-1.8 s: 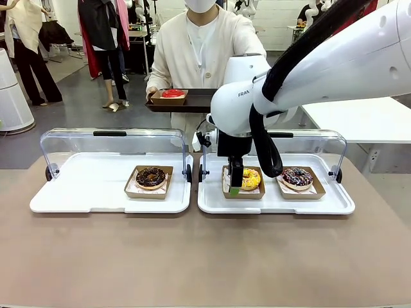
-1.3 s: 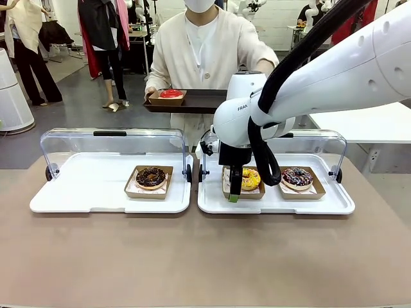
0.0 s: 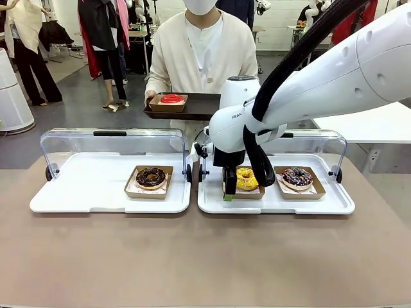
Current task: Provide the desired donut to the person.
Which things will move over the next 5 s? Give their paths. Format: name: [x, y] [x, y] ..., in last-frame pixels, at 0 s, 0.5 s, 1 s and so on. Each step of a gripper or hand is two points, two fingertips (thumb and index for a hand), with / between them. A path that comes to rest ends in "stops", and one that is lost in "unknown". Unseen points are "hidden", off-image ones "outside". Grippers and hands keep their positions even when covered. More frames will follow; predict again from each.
yellow donut in paper box: [243, 182] [243, 182] [243, 181] [242, 180] [241, 182] [237, 173] [238, 157] [240, 143] [239, 142] [239, 142] [224, 123]
red donut in paper box: [169, 103] [168, 103] [168, 104] [168, 104] [168, 104] [168, 103] [166, 102] [162, 102] [154, 108] [152, 116] [152, 117]
dark serving tray: [198, 107] [198, 107] [198, 108] [198, 108] [198, 108] [197, 107] [196, 107] [193, 107] [189, 113] [188, 121] [188, 121]
human hand on the left: [155, 94]/[150, 106] [154, 94]/[149, 107] [153, 95]/[149, 107] [154, 95]/[149, 107] [154, 94]/[150, 107] [154, 94]/[149, 106] [152, 92]/[147, 105] [147, 91]/[142, 105] [137, 96]/[131, 110] [134, 101]/[127, 116] [134, 101]/[127, 116]
human hand on the right: [247, 95]/[251, 107] [246, 96]/[251, 107] [246, 96]/[250, 108] [246, 96]/[250, 108] [246, 96]/[250, 108] [246, 96]/[250, 107] [246, 96]/[250, 109] [246, 97]/[250, 112] [249, 101]/[252, 115] [252, 108]/[254, 121] [253, 107]/[255, 122]
robot's right gripper: [226, 182]/[227, 200] [227, 194]/[227, 196] [227, 192]/[227, 198] [227, 195]/[227, 195] [225, 193]/[225, 194] [220, 187]/[220, 187] [218, 161]/[218, 162] [220, 156]/[220, 157] stops

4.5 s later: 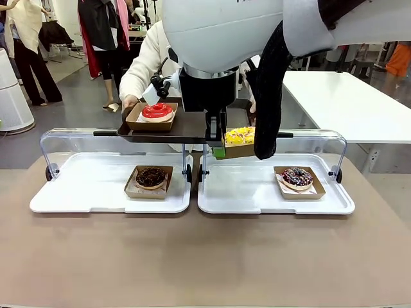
yellow donut in paper box: [239, 142] [224, 123] [217, 102] [220, 84] [222, 90] [223, 94] [227, 102] [231, 109] [230, 112] [228, 113] [227, 113]
robot's right gripper: [219, 155]/[219, 155] [219, 155]/[218, 155] [194, 109]/[194, 109] [205, 95]/[205, 95] [206, 98]/[206, 99] [207, 101]/[207, 101] [211, 108]/[211, 109] [214, 114]/[214, 114] [216, 106]/[213, 121] stops

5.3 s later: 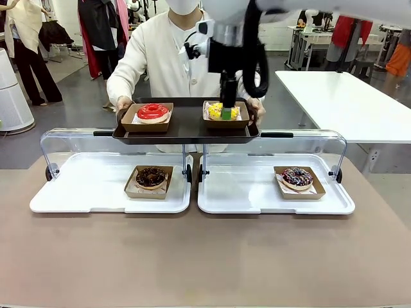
yellow donut in paper box: [225, 114] [230, 107] [235, 100] [249, 93] [277, 87] [289, 80] [298, 80] [316, 86] [333, 92] [338, 99] [339, 101]
red donut in paper box: [148, 117] [157, 109] [165, 101] [192, 97] [246, 96] [289, 92] [318, 92] [339, 99] [355, 108] [363, 115] [364, 116]
dark serving tray: [186, 121] [194, 113] [201, 105] [221, 99] [260, 95] [288, 89] [311, 89] [331, 95] [347, 102] [353, 110] [354, 111]
human hand on the left: [128, 102]/[121, 117] [137, 96]/[132, 111] [146, 91]/[143, 104] [174, 89]/[173, 102] [230, 94]/[232, 105] [285, 94]/[287, 103] [323, 97]/[324, 103] [347, 106]/[345, 111] [364, 115]/[360, 120] [370, 120]/[367, 126] [371, 121]/[369, 127]
human hand on the right: [252, 105]/[253, 122] [254, 99]/[256, 114] [255, 92]/[258, 107] [261, 86]/[266, 98] [273, 79]/[281, 87] [281, 73]/[288, 78] [291, 73]/[297, 77] [308, 78]/[312, 82] [324, 84]/[325, 89] [330, 92]/[329, 96] [330, 93]/[329, 98]
robot's right gripper: [221, 105]/[221, 120] [287, 103]/[300, 122] [311, 121]/[327, 143] [311, 120]/[327, 142] [311, 120]/[328, 142] [311, 121]/[328, 142] [311, 119]/[328, 140] [363, 91]/[383, 110] [372, 118]/[387, 130] stops

